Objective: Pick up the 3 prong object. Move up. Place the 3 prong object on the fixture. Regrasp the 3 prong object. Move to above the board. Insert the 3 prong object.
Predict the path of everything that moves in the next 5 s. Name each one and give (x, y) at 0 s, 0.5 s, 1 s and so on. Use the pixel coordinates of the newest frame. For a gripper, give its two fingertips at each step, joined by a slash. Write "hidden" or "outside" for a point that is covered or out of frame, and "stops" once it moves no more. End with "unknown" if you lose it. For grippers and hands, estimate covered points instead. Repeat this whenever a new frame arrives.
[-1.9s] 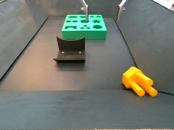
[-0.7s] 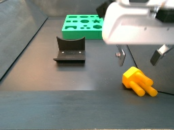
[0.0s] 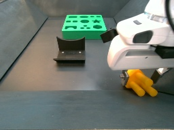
orange three-prong object: (138, 81) (134, 81) (123, 78) (112, 75) (108, 73) (109, 73) (110, 73) (111, 70) (113, 62) (115, 52) (120, 31)
gripper: (125, 83)/(151, 81) (115, 79)/(139, 78) (103, 78)/(126, 78) (93, 73)/(116, 74) (95, 73)/(117, 73) (103, 73)/(113, 72) (104, 72)/(113, 71) (104, 71)/(114, 71) (105, 62)/(116, 62) (107, 53)/(118, 53) (110, 36)/(123, 36)

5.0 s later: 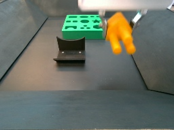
orange three-prong object: (120, 31) (108, 21) (96, 11) (85, 6) (76, 10) (69, 13) (70, 18) (70, 29) (70, 42) (70, 45) (70, 45)
gripper: (110, 36)/(123, 36) (101, 22)/(113, 22) (88, 11)/(98, 11) (81, 8)/(90, 8) (73, 11)/(83, 12) (64, 13)/(74, 13) (64, 12)/(75, 12) (65, 25)/(75, 25) (66, 41)/(74, 41) (65, 42)/(74, 42) (59, 38)/(79, 38)

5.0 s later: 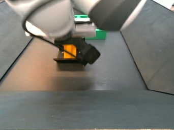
gripper: (59, 38)/(79, 38) (56, 24)/(78, 23) (56, 6)/(79, 5) (57, 4)/(80, 2) (57, 6)/(80, 3) (57, 6)/(80, 3) (57, 5)/(81, 3) (57, 3)/(82, 2) (57, 4)/(81, 2) (60, 18)/(83, 16) (62, 32)/(83, 31)

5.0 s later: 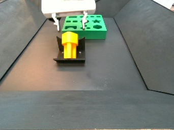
orange three-prong object: (70, 45) (70, 45) (71, 44) (68, 38) (64, 25) (60, 11) (56, 0) hidden hidden hidden hidden
gripper: (62, 32)/(83, 31) (63, 43)/(82, 41) (62, 45)/(81, 43) (64, 38)/(74, 38) (60, 25)/(70, 25) (55, 9)/(66, 8) outside outside outside outside outside

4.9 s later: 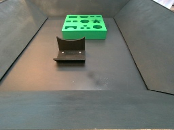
orange three-prong object: hidden hidden hidden (95, 0) (91, 1) (92, 4) (90, 6) (85, 8) (84, 11) (85, 13) (85, 16)
gripper: outside outside outside outside outside (89, 0)/(96, 0) (88, 2)/(94, 3) (83, 4)/(88, 6) (83, 9)/(87, 11) (83, 13)/(87, 15) (85, 13)/(88, 15)

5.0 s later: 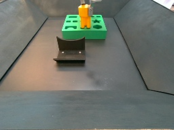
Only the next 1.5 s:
orange three-prong object: (85, 16) (84, 17) (85, 18) (86, 22)
gripper: (85, 13)/(88, 15) (84, 13)/(87, 15) (84, 14)/(88, 16) (85, 19)/(89, 21)

